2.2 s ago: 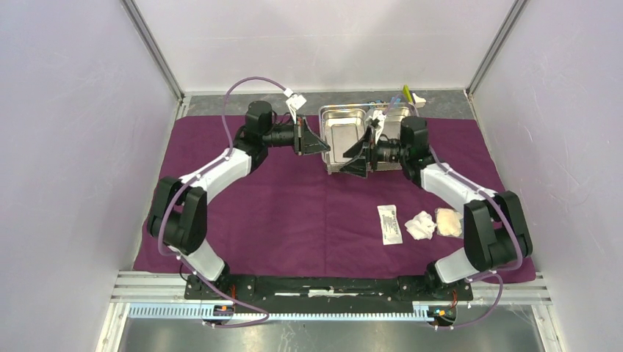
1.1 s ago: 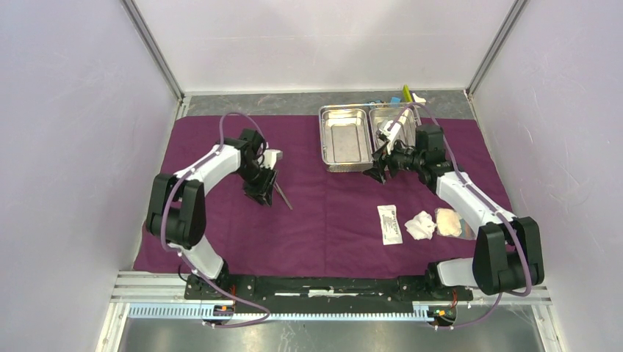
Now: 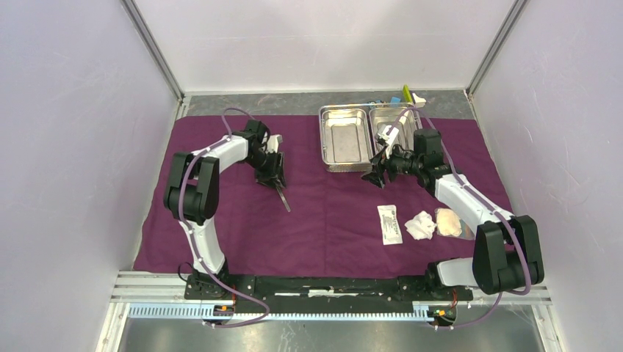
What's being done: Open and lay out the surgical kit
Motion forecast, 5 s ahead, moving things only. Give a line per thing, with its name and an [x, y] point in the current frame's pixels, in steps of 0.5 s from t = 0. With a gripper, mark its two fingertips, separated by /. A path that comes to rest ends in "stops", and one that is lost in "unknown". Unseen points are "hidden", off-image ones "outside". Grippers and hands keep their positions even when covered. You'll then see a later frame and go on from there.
long metal tweezers: [282, 196] [279, 196] [275, 195] [264, 198] [246, 211] [239, 215] stops
robot's left gripper: [277, 188]/[285, 187] [280, 188]/[282, 188] [282, 184]/[282, 184] [269, 185]/[269, 185] [249, 201]/[249, 201] [242, 206]/[242, 206] [242, 208]/[242, 208] [243, 209]/[243, 209] [241, 208]/[241, 208] stops
robot's right gripper: [361, 176]/[370, 161] [361, 177]/[370, 162] [358, 179]/[366, 163] [349, 181]/[356, 166] stops

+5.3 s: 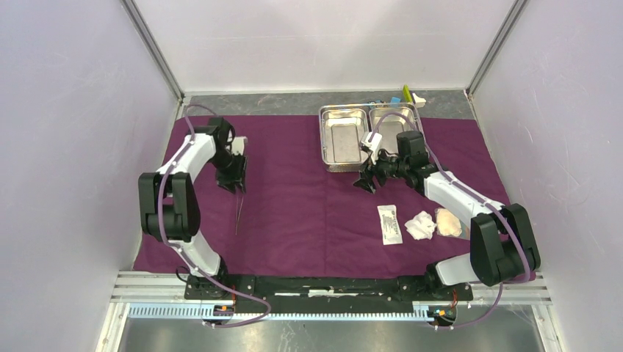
robot's left gripper: [236, 192]/[244, 192] [216, 151]/[242, 154] [233, 145]/[256, 148] [238, 145]/[260, 146] [239, 146]/[261, 147] [239, 147]/[260, 148] [239, 147]/[261, 148] [241, 147]/[262, 148] stops
robot's right gripper: [353, 183]/[361, 167] [365, 145]/[380, 132] [381, 131]/[396, 122] [377, 142]/[390, 134] [381, 141]/[388, 137] [382, 139]/[385, 138] [388, 137]/[388, 137] [390, 136]/[390, 136] [392, 127]/[392, 127] [391, 135]/[391, 135] [390, 137]/[393, 136]

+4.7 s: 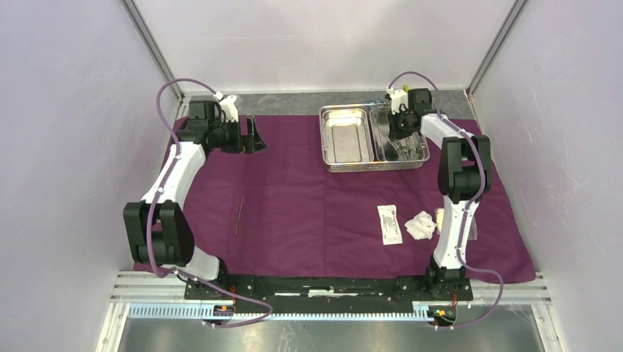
short metal tweezers: [392, 146] [392, 146] [392, 146] [392, 144] [392, 143] [394, 135] [380, 126] [345, 128] [342, 132] stops
robot's left gripper: [245, 146]/[265, 146] [246, 147]/[266, 147] [246, 147]/[266, 147] [246, 148]/[266, 148] [247, 148]/[267, 148] [251, 145]/[270, 145] [281, 134]/[298, 134] [322, 121]/[334, 118] [333, 124]/[342, 120] [337, 122]/[340, 121] [339, 121]/[339, 121]
robot's right gripper: [391, 136]/[392, 135] [390, 137]/[393, 136] [389, 136]/[393, 134] [389, 133]/[390, 133] [388, 133]/[388, 133] [390, 122]/[390, 122] [380, 108]/[380, 108] [344, 127]/[344, 127] stops

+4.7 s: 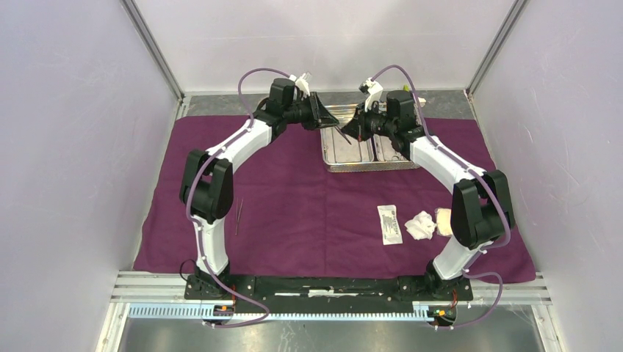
short metal tweezers: [341, 133] [341, 135] [336, 145] [333, 153] [332, 157] [334, 145] [336, 134] stops
robot's left gripper: [337, 123]/[339, 122] [339, 123]/[339, 123] [336, 139]/[336, 139] [334, 146]/[334, 146] [335, 148]/[335, 148] [319, 122]/[331, 130] [321, 129]/[330, 129] [327, 128]/[333, 128] [328, 127]/[333, 127] [330, 129]/[335, 129] [334, 130]/[336, 130]
robot's right gripper: [342, 129]/[342, 129] [341, 131]/[344, 129] [337, 157]/[344, 142] [331, 180]/[331, 164] [330, 171]/[331, 169] [332, 146]/[332, 146] stops

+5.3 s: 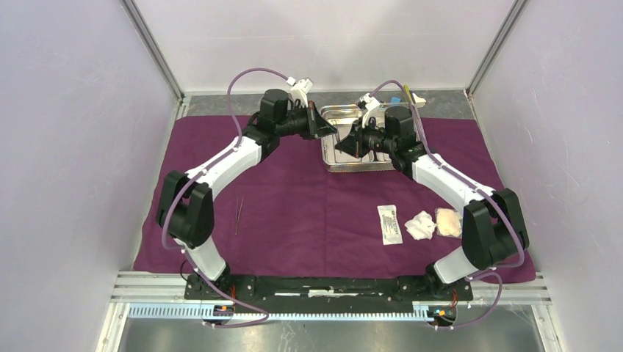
short metal tweezers: [338, 137] [323, 148] [281, 175] [236, 204] [224, 214] [227, 217] stops
robot's left gripper: [337, 131]/[337, 131] [329, 136]/[329, 136] [280, 171]/[280, 171] [237, 200]/[237, 200] [226, 208]/[226, 208] stops
robot's right gripper: [336, 145]/[336, 145] [332, 151]/[342, 142] [342, 161]/[353, 148] [348, 165]/[359, 152] [350, 166]/[360, 154] stops

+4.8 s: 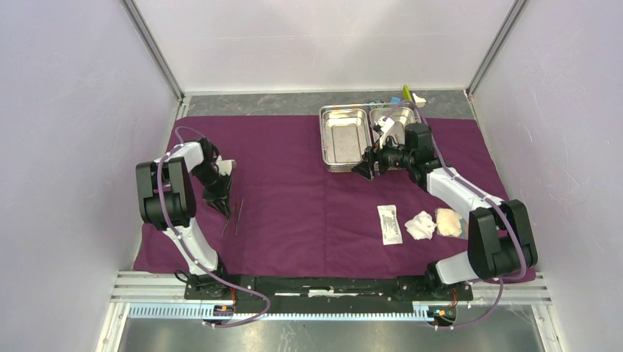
robot's left gripper: [226, 214]/[228, 214] [226, 213]/[228, 212] [228, 211]/[230, 211] [228, 213]/[230, 213] [229, 214]/[229, 214] [229, 214]/[229, 214] [229, 214]/[229, 214] [228, 214]/[228, 214] [228, 213]/[228, 213] [224, 209]/[227, 209] [208, 174]/[226, 174]
robot's right gripper: [352, 168]/[362, 156] [352, 168]/[362, 156] [352, 169]/[362, 157] [352, 169]/[362, 157] [353, 169]/[363, 157] [352, 169]/[363, 157] [352, 169]/[363, 157] [352, 169]/[362, 157] [353, 169]/[363, 157] [353, 169]/[363, 157] [361, 151]/[376, 138]

